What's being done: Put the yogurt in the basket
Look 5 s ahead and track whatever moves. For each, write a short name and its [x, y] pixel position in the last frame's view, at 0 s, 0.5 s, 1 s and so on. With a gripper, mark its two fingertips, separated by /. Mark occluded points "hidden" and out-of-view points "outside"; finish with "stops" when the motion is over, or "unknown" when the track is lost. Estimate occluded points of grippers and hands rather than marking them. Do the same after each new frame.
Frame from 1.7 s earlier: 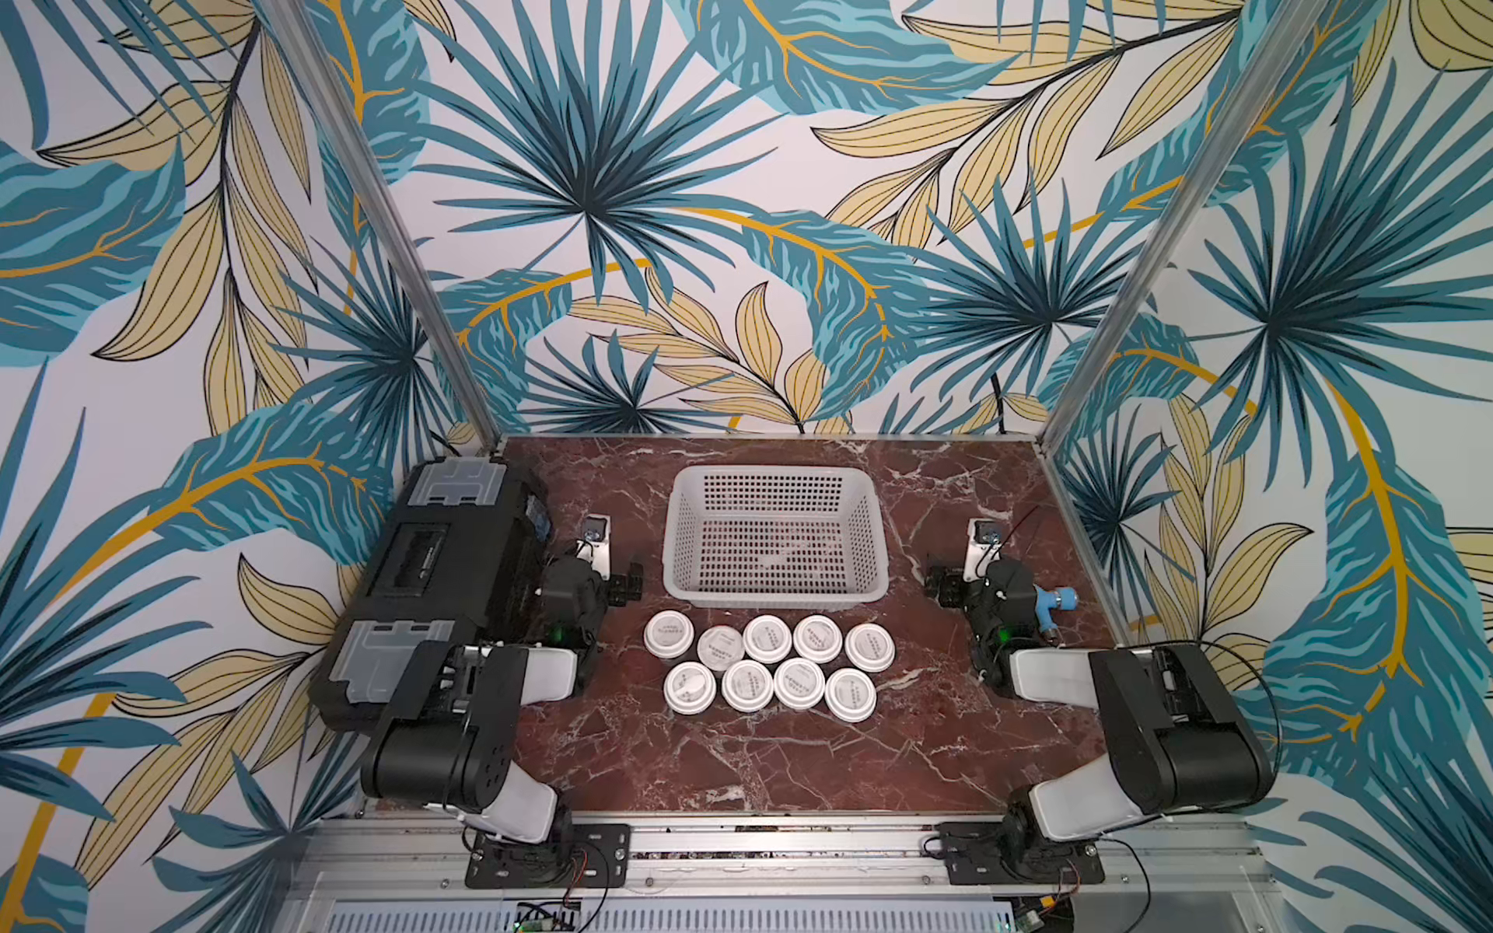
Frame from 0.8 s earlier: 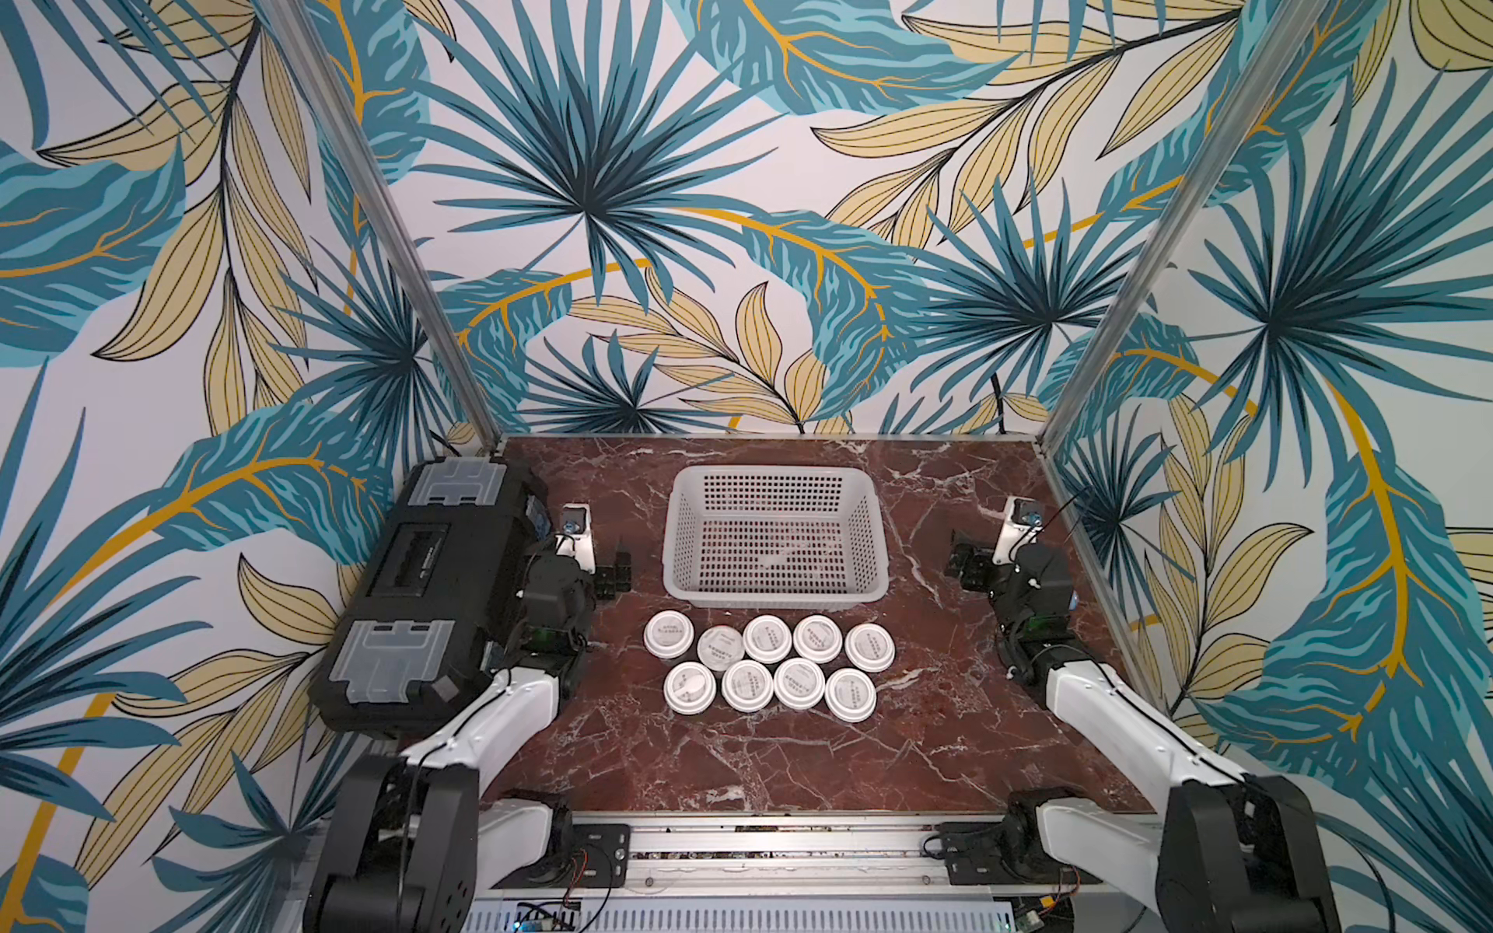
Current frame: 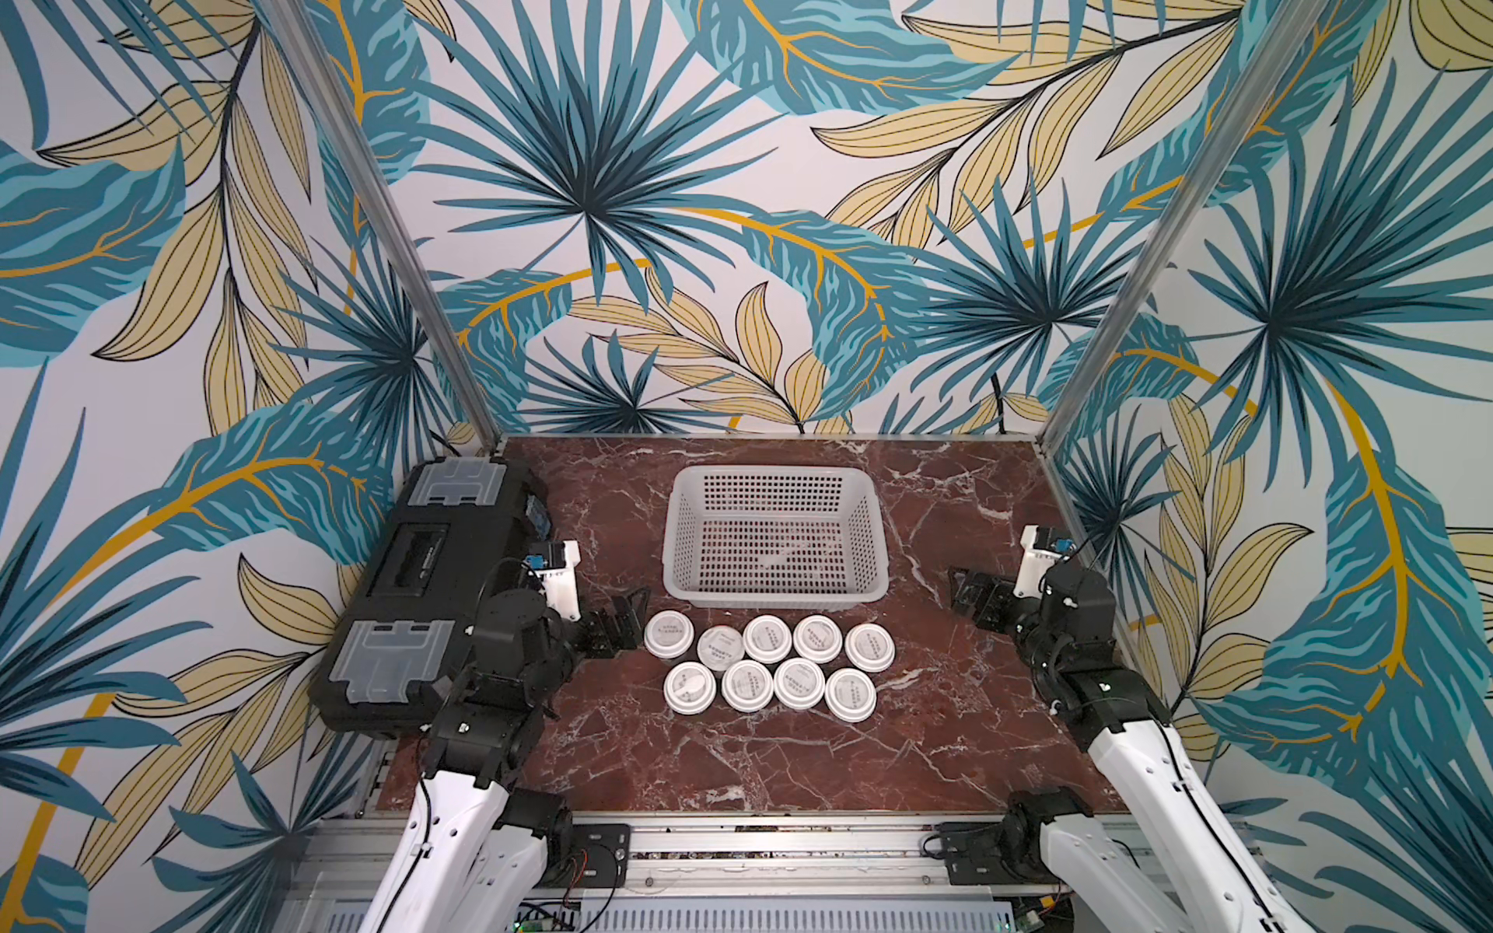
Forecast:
white-lidded yogurt cup: [669, 634] hidden hidden hidden [669, 634] [669, 634] [668, 635] [666, 636] [654, 624] [655, 584] [688, 530]
robot's left gripper: [591, 592]/[649, 589] [630, 620]/[691, 628] [634, 628]/[689, 637] [643, 630]/[692, 641] [644, 627]/[692, 637] [648, 623]/[690, 633] [649, 623]/[694, 633] [653, 621]/[692, 630] [627, 617]/[668, 626] [629, 574]/[672, 586] [675, 513]/[715, 525]
robot's right gripper: [952, 567]/[1010, 582] [929, 585]/[977, 595] stops

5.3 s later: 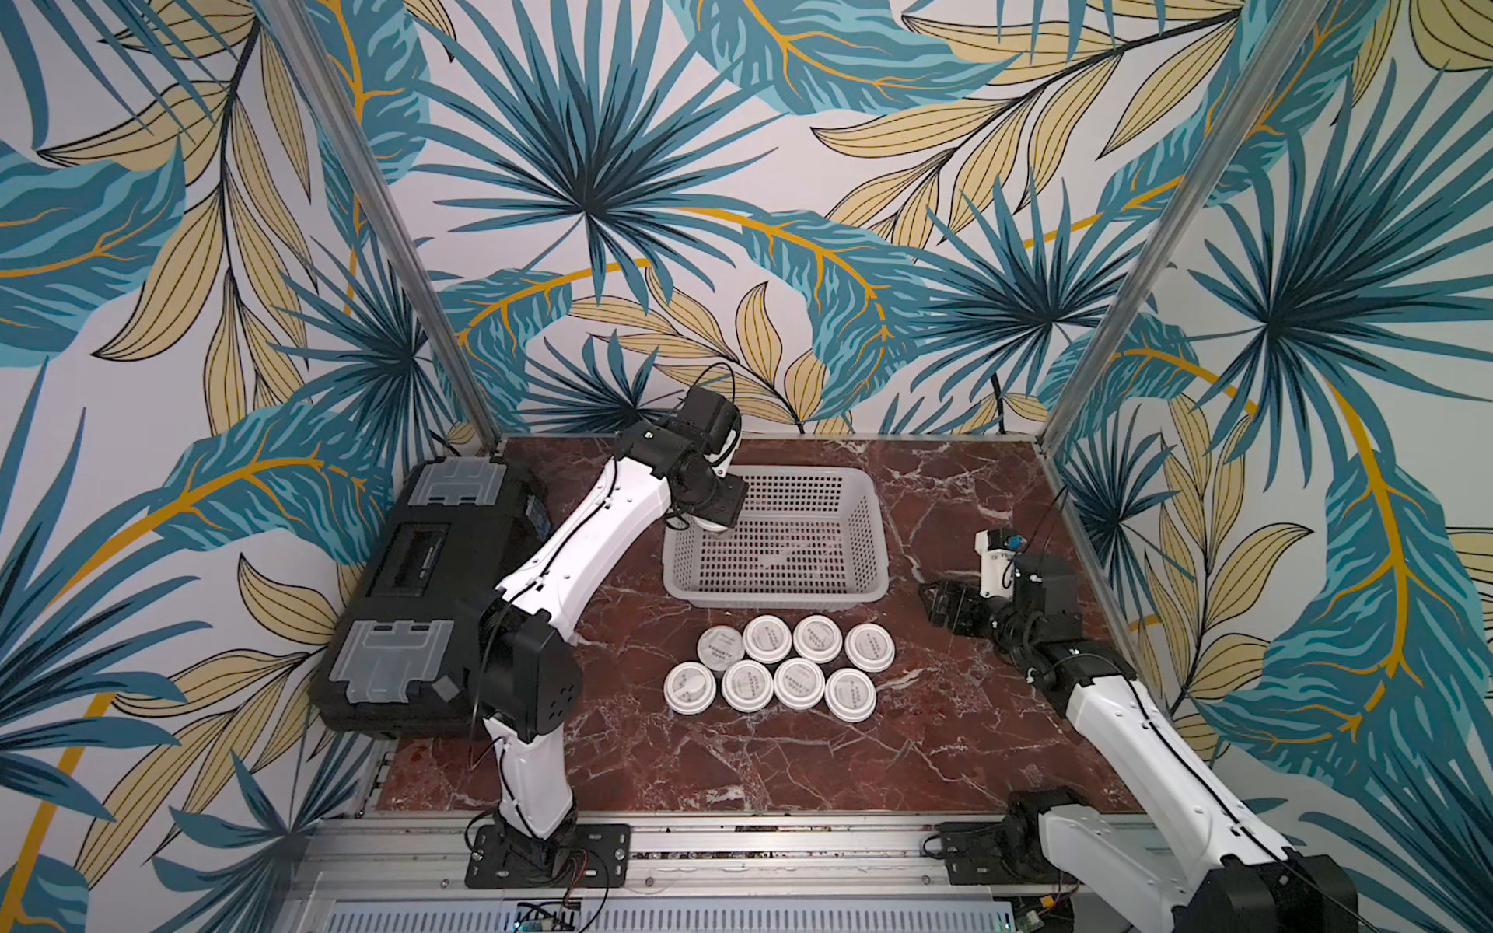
robot's left gripper: [699, 498]/[736, 510] [702, 487]/[737, 497] [705, 494]/[739, 502] [700, 494]/[733, 504] [700, 494]/[733, 504] [699, 494]/[738, 505] [697, 488]/[747, 501] [711, 456]/[764, 474] [698, 516]/[751, 537] [670, 600]/[718, 621] [655, 661]/[703, 679]

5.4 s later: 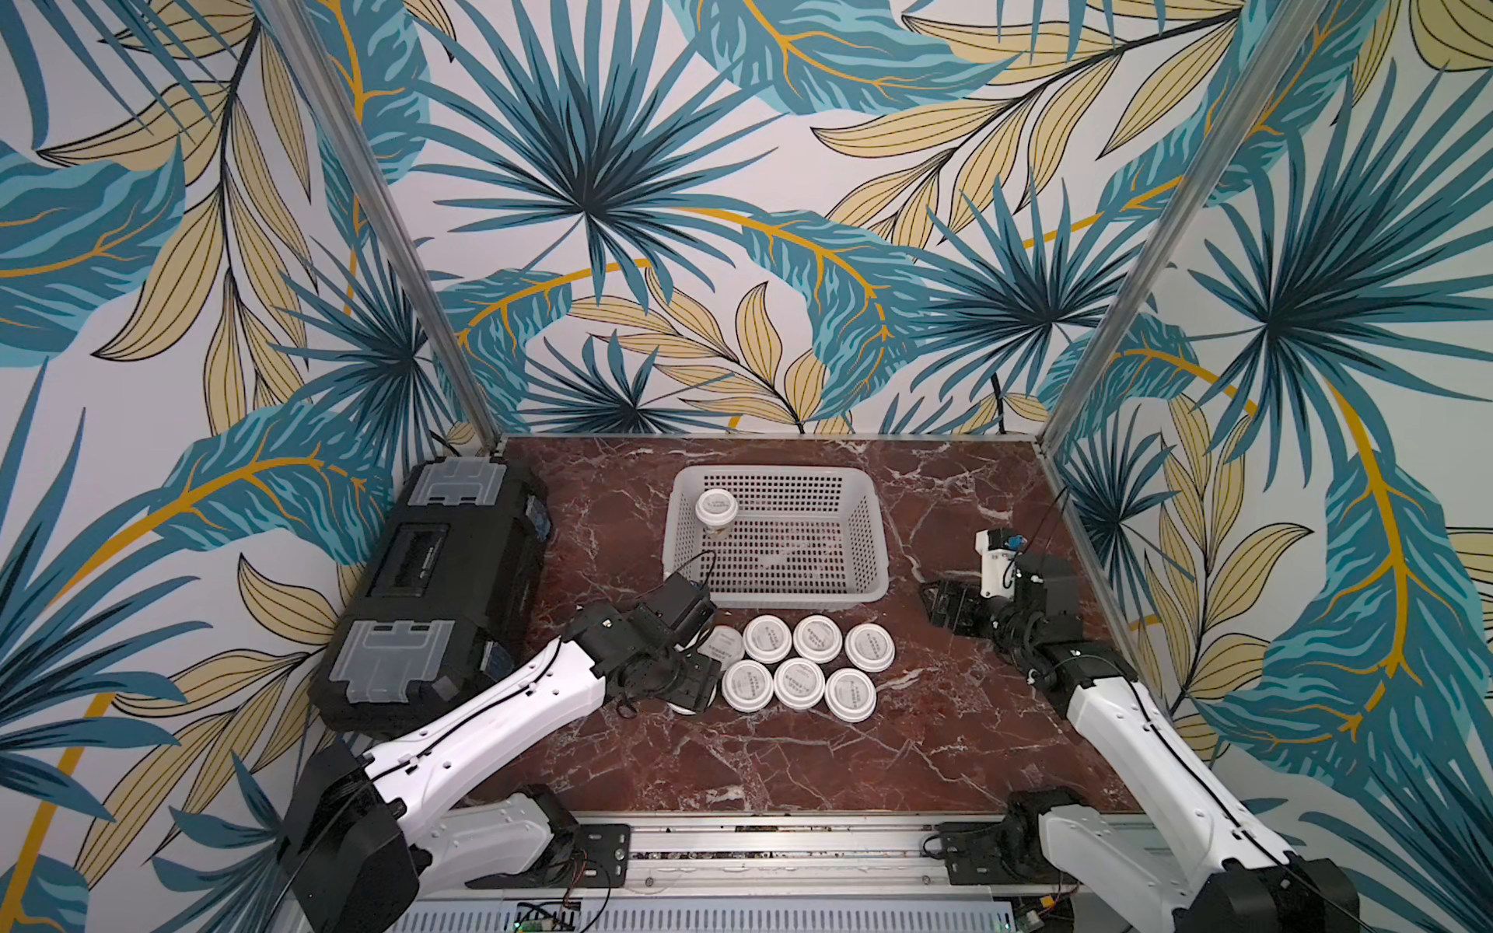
green yogurt cup with white lid: [691, 688] [691, 688] [691, 688] [691, 688] [689, 688] [682, 692] [696, 662] hidden hidden [781, 504] [774, 496]
robot's left gripper: [665, 672]/[711, 689] [667, 673]/[713, 689] [667, 675]/[712, 691] [668, 676]/[711, 691] [670, 676]/[708, 689] [665, 683]/[703, 697] [679, 648]/[719, 664] [717, 568]/[757, 588] [756, 511]/[794, 531] [772, 484]/[807, 501] [760, 476]/[793, 490]

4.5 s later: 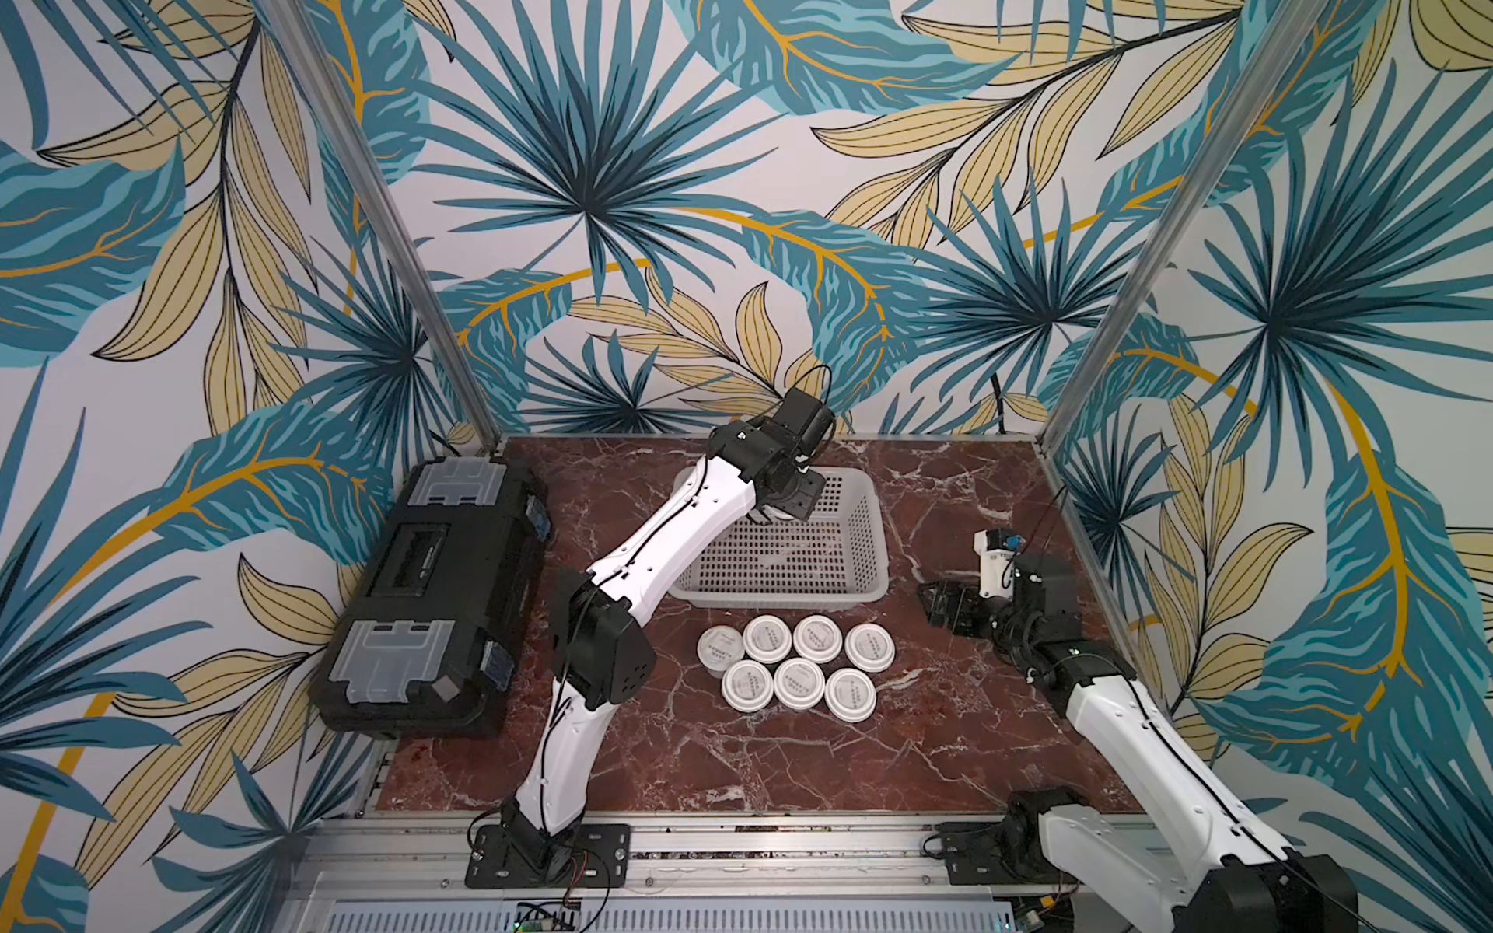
robot's left gripper: [772, 482]/[807, 499] [760, 476]/[793, 490] [754, 477]/[787, 490] [750, 484]/[782, 496] [747, 485]/[779, 497] [747, 494]/[779, 506] [744, 494]/[777, 507] [740, 493]/[783, 510] [751, 479]/[802, 497] [724, 498]/[778, 522] [684, 566]/[741, 591]

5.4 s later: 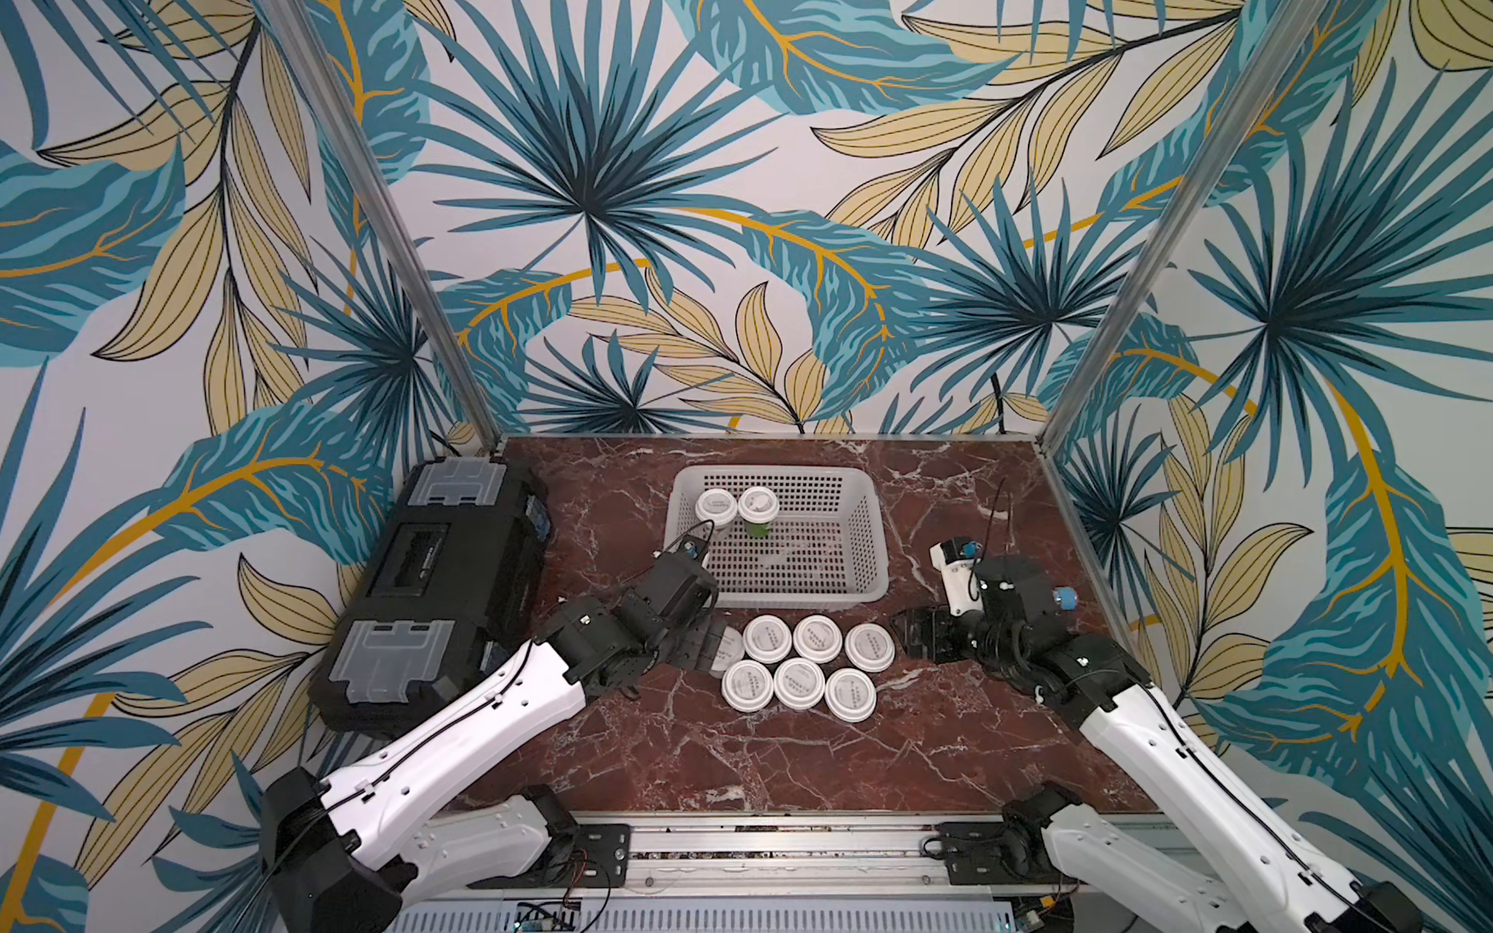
white-lidded yogurt cup: [849, 695] [849, 695] [849, 695] [849, 695] [849, 695] [849, 695] [849, 695] [851, 693] [853, 689] [832, 659] [816, 601]
robot's left gripper: [655, 609]/[713, 631] [642, 624]/[700, 645] [639, 631]/[698, 652] stops
robot's right gripper: [889, 620]/[939, 613] [866, 671]/[915, 650] [848, 704]/[899, 675] [836, 703]/[883, 675] [833, 702]/[877, 676] [835, 702]/[876, 678] [836, 703]/[876, 679] [838, 703]/[875, 682] [843, 696]/[879, 674] [821, 659]/[858, 634] [799, 602]/[835, 579]

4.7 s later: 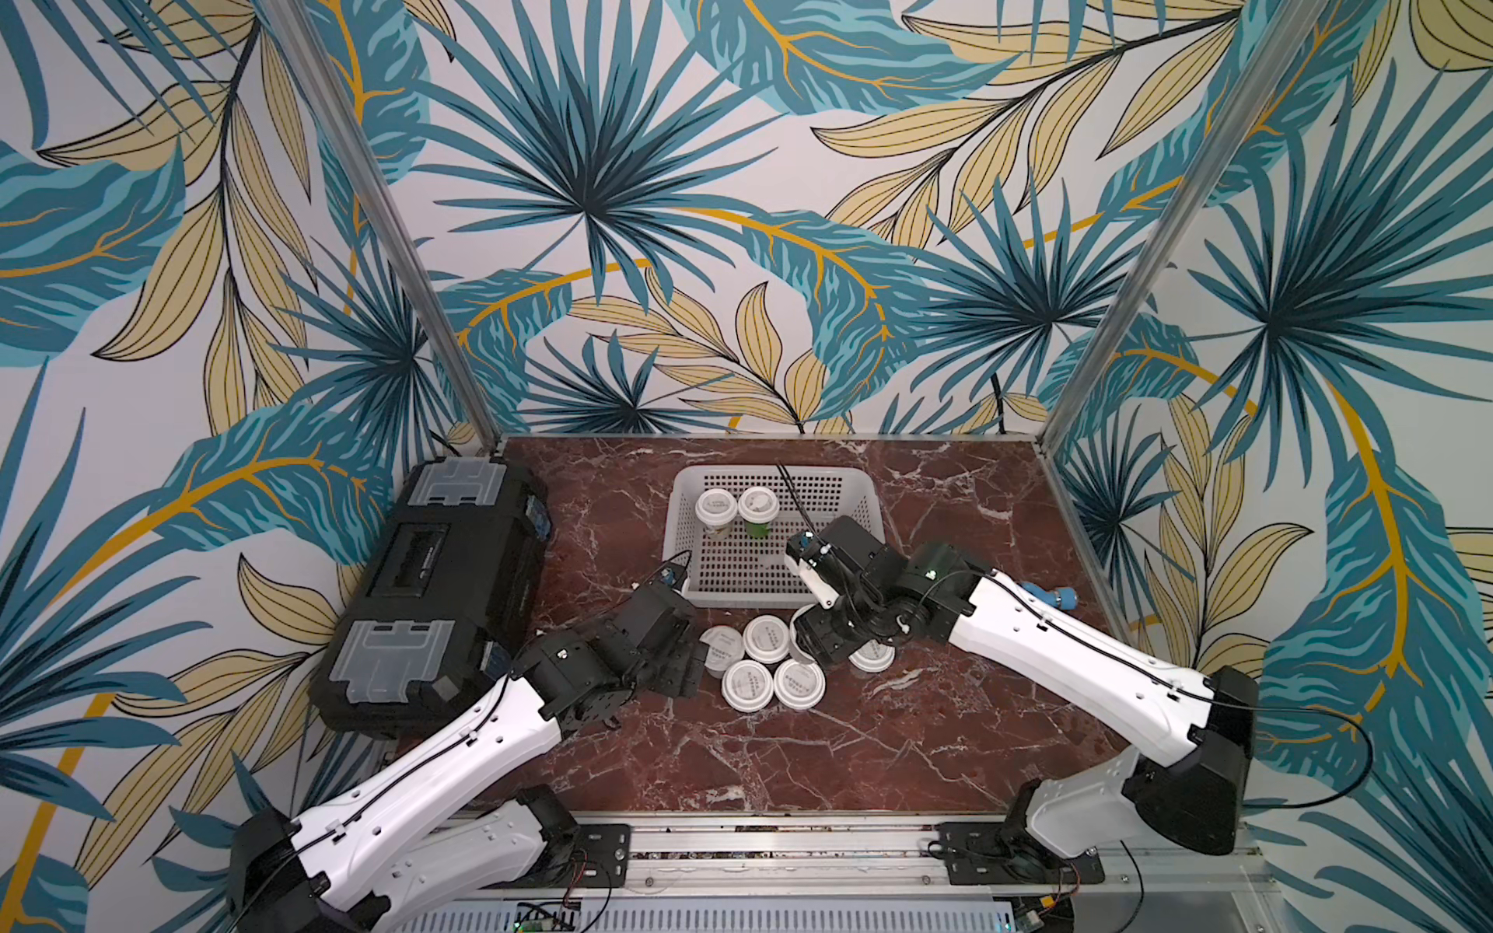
white-lidded yogurt cup: [819, 641] [814, 566] [809, 522] [817, 504] [812, 501] [805, 501] stops
robot's left gripper: [642, 637]/[699, 656] [649, 639]/[705, 659] [652, 641]/[708, 661] [653, 644]/[708, 664] [658, 639]/[713, 661] [660, 640]/[714, 663] [660, 640]/[714, 663] [660, 640]/[714, 663] [660, 640]/[714, 663] [621, 613]/[681, 630] [587, 608]/[651, 620]
robot's right gripper: [802, 642]/[838, 616] [799, 564]/[836, 544] [793, 524]/[828, 508] [798, 505]/[833, 491] [795, 501]/[829, 489] [789, 499]/[824, 487] [784, 506]/[819, 495] stops

